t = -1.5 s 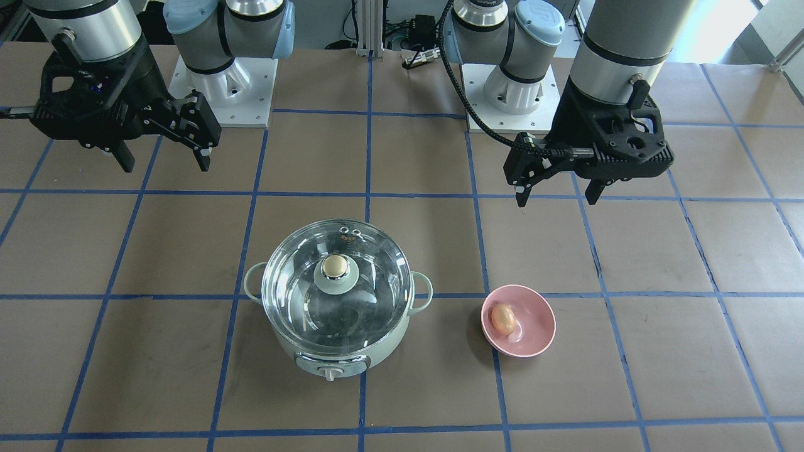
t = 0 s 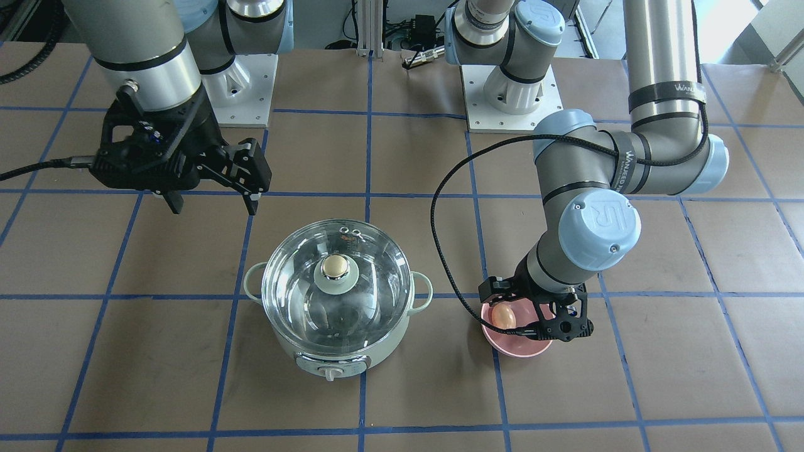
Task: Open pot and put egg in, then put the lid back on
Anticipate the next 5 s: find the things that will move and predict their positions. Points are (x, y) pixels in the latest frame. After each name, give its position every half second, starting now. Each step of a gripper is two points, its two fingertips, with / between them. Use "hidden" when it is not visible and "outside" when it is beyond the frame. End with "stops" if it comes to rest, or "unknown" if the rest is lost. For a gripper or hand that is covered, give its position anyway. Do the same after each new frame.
glass pot lid: (337, 284) (337, 284) (337, 284) (337, 284) (337, 284) (317, 281) (247, 272) (178, 263) (135, 255) (113, 249) (92, 242)
brown egg: (503, 318) (503, 319) (503, 321) (504, 323) (504, 324) (505, 325) (507, 326) (508, 326) (498, 320) (478, 307) (458, 295)
robot's left gripper: (540, 299)/(492, 303) (535, 308)/(488, 309) (537, 312)/(491, 312) (536, 313)/(490, 314) (534, 314)/(489, 315) (535, 318)/(489, 319) (529, 321)/(491, 322) (524, 322)/(494, 323) (526, 324)/(504, 325) (541, 315)/(516, 316) (471, 295)/(444, 293)
robot's right gripper: (255, 217)/(186, 214) (324, 250)/(261, 246) (348, 277)/(291, 271) (350, 284)/(297, 277) (341, 286)/(313, 282) (345, 283)/(316, 280) (292, 271)/(260, 269) (157, 253)/(120, 254) (81, 235)/(43, 238) stops

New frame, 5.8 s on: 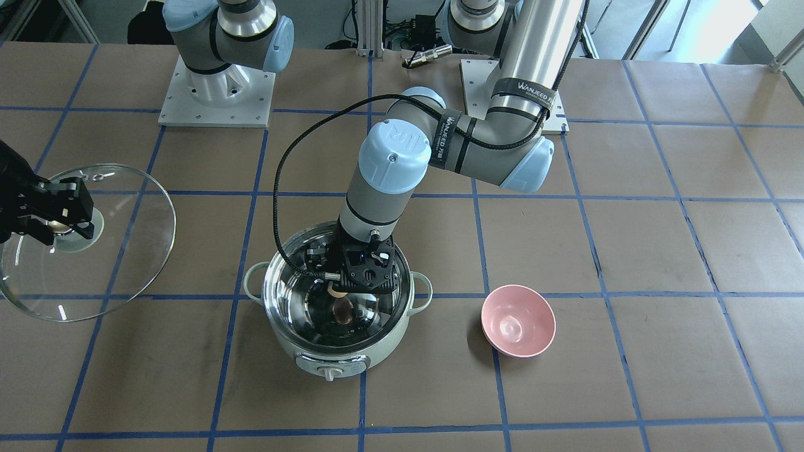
glass pot lid: (85, 241) (85, 241) (85, 239) (85, 235) (109, 237) (152, 244) (229, 261) (306, 278) (340, 285) stops
brown egg: (337, 289) hidden hidden (301, 290) stops
robot's left gripper: (350, 289)/(325, 288) (350, 290)/(326, 290) (354, 289)/(321, 288) (357, 277)/(307, 278) (381, 221)/(325, 222) (463, 185)/(404, 187) (535, 191)/(475, 192) (549, 171)/(488, 171) stops
robot's right gripper: (83, 233)/(47, 238) (83, 232)/(46, 237) (83, 231)/(46, 236) (82, 228)/(46, 232) (90, 224)/(54, 225) (169, 243)/(133, 242) (269, 273)/(236, 270) (335, 294)/(305, 289) (349, 284)/(320, 279) stops

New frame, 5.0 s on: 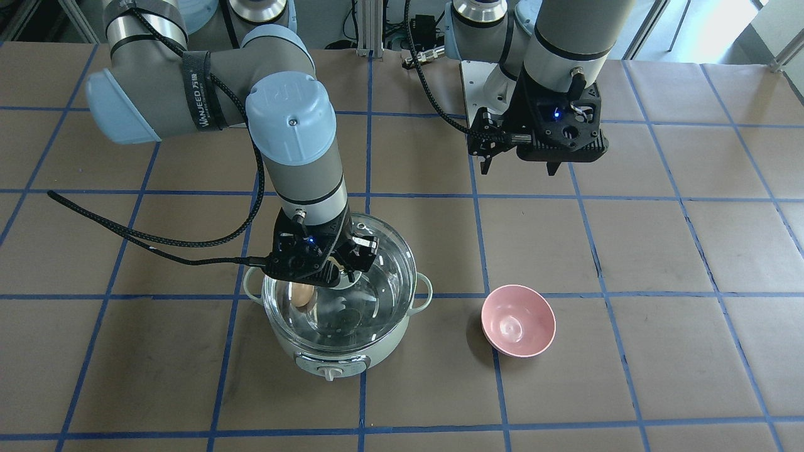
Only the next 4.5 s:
robot's right gripper: (348, 282)/(319, 278) (347, 283)/(318, 278) (346, 283)/(318, 278) (346, 285)/(318, 280) (345, 285)/(317, 280) (353, 290)/(298, 283) (291, 271)/(228, 266) (228, 162)/(157, 162) (226, 138)/(153, 142) (233, 143)/(162, 150)

